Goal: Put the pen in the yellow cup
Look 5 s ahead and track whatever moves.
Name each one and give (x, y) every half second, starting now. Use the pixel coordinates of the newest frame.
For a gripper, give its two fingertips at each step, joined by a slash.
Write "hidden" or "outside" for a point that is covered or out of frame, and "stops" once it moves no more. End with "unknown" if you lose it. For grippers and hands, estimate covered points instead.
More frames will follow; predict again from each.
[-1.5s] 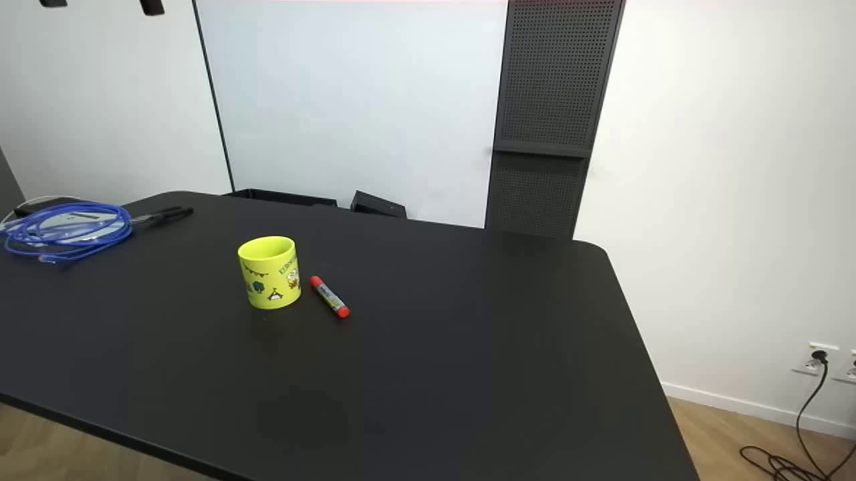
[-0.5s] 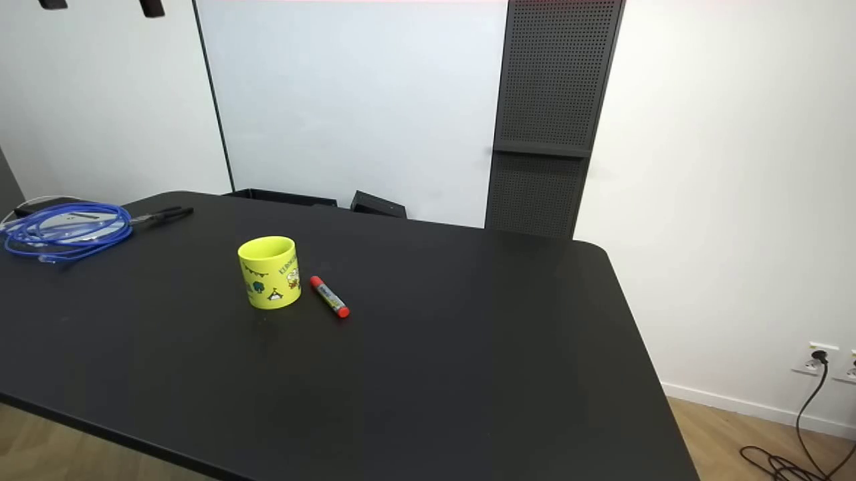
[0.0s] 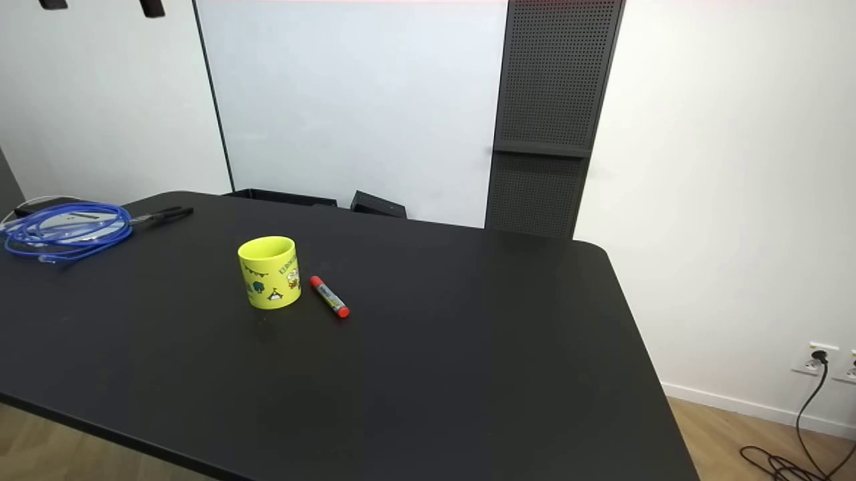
gripper: (155, 13)/(63, 6) (351, 8)/(278, 13) (413, 36)/(340, 51) (418, 54)/(346, 69) (405, 115)/(339, 125) (401, 172)/(345, 183) (357, 206)/(305, 216) (363, 208)/(313, 221) (360, 231)/(310, 247) (346, 259)/(293, 273) (351, 275)/(297, 288)

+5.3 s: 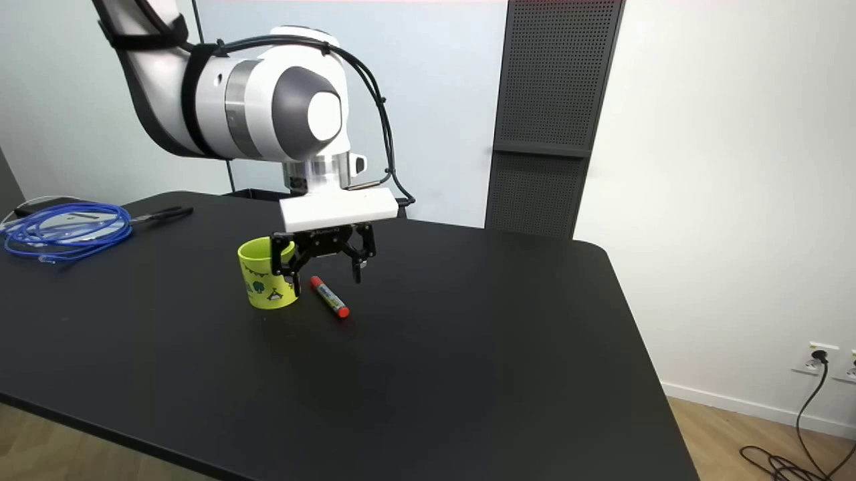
red-capped marker pen: (329, 297) (330, 297) (331, 297) (332, 296) (330, 290) (326, 243) (315, 205) (303, 196) (297, 211) (288, 222) (284, 225)
gripper: (354, 282)/(300, 294) (352, 297)/(298, 309) (349, 307)/(313, 315) (344, 318)/(331, 320) (346, 311)/(333, 313) (344, 262)/(331, 266) (333, 204)/(319, 208) (320, 191)/(304, 195) (317, 206)/(303, 209) (309, 218)/(296, 220) (305, 222)/(292, 224)

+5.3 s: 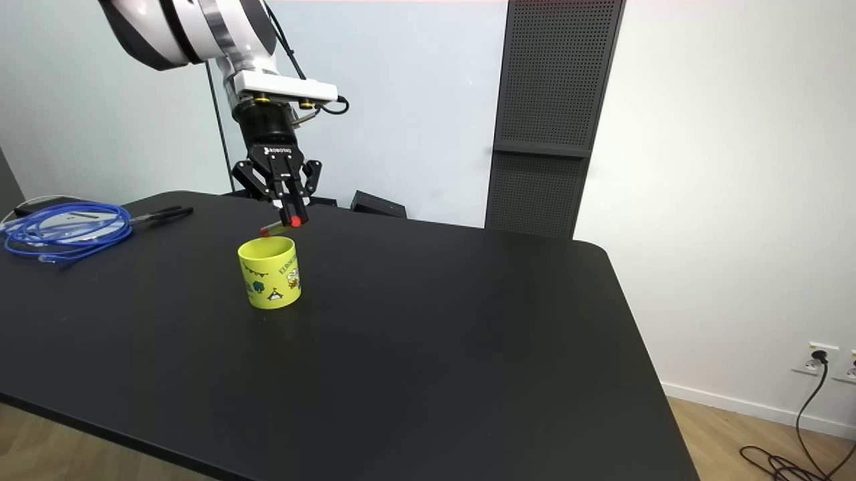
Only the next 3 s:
red-capped marker pen: (281, 226) (275, 220) (269, 207) (268, 209) (280, 226) (284, 239) (286, 241)
gripper: (302, 224)/(289, 226) (296, 216)/(284, 218) (292, 197)/(279, 199) (289, 198)/(275, 200) (306, 218)/(291, 220) (307, 233)/(293, 235) (309, 235)/(295, 237)

